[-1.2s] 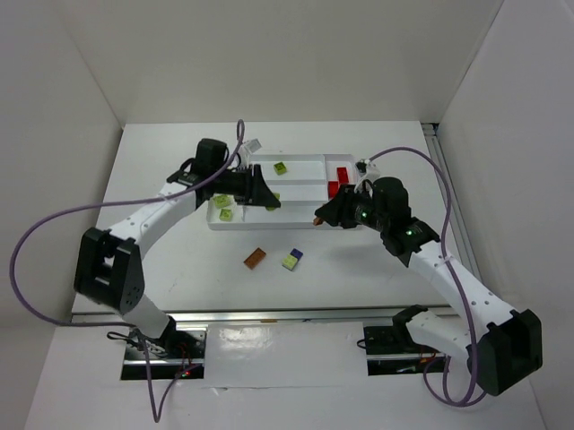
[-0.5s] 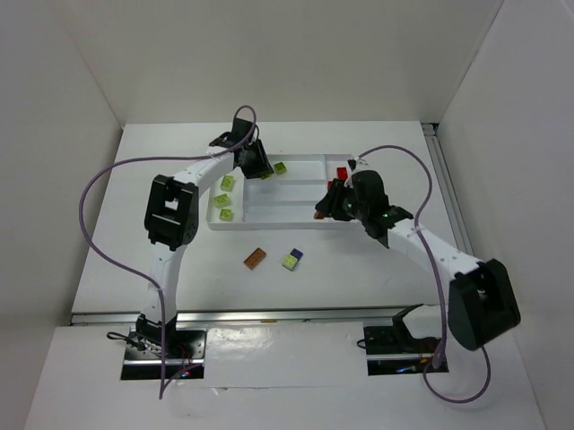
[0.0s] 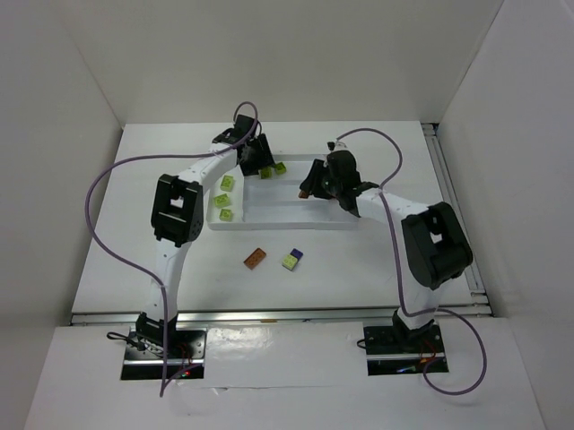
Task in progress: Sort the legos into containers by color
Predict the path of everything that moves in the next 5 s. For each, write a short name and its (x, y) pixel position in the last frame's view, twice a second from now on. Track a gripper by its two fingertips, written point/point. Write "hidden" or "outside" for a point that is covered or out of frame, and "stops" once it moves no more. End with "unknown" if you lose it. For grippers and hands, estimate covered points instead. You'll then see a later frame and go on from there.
brown lego plate: (255, 258) (255, 258) (255, 258) (255, 258) (253, 259) (262, 220) (274, 191) (274, 193) (281, 192) stops
robot's left gripper: (258, 173)/(274, 166) (254, 161)/(277, 153) (255, 200)/(274, 203) (238, 247)/(263, 255) (247, 256)/(260, 261) (257, 214)/(267, 216) (271, 191)/(280, 191) (265, 190)/(286, 190) (278, 253)/(301, 265) (281, 259)/(301, 271) (282, 257)/(299, 266)
robot's right gripper: (301, 186)/(310, 188) (292, 179)/(317, 183) (328, 198)/(346, 200) (340, 213)/(363, 216) stops

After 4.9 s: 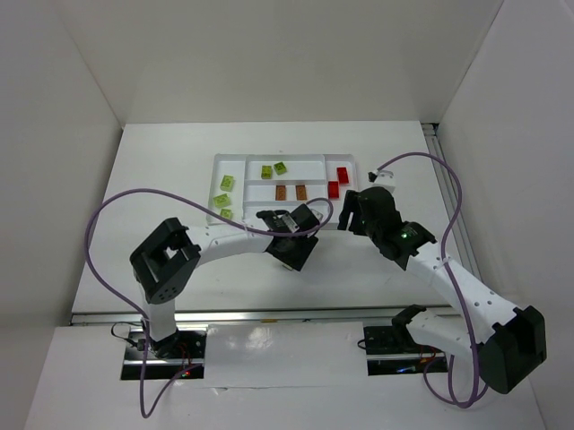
light green lego brick: (290, 262) (286, 258) (284, 245) (286, 224) (282, 218) (280, 215) (279, 214) (265, 205) (231, 181) (225, 188) (223, 192)
dark blue lego plate: hidden hidden hidden (292, 224) (290, 218) (288, 215) (287, 215) (300, 213) (334, 210) (332, 212) (305, 207)
robot's left gripper: (282, 257)/(299, 267) (288, 258)/(293, 261) (277, 228)/(283, 229) (282, 221)/(285, 222) (280, 214)/(281, 216) (279, 212)/(279, 213) (279, 212)/(279, 214) (266, 204)/(266, 205) (227, 178)/(234, 175) (219, 184)/(236, 177) (212, 174)/(237, 168)
robot's right gripper: (341, 216)/(365, 219) (341, 216)/(365, 220) (332, 211)/(356, 214) (290, 206)/(305, 201) (286, 207)/(294, 202) (288, 210)/(289, 208) (287, 205)/(288, 203) (304, 197)/(307, 196) (334, 198)/(343, 201) (337, 202)/(347, 205) (296, 201)/(305, 202)

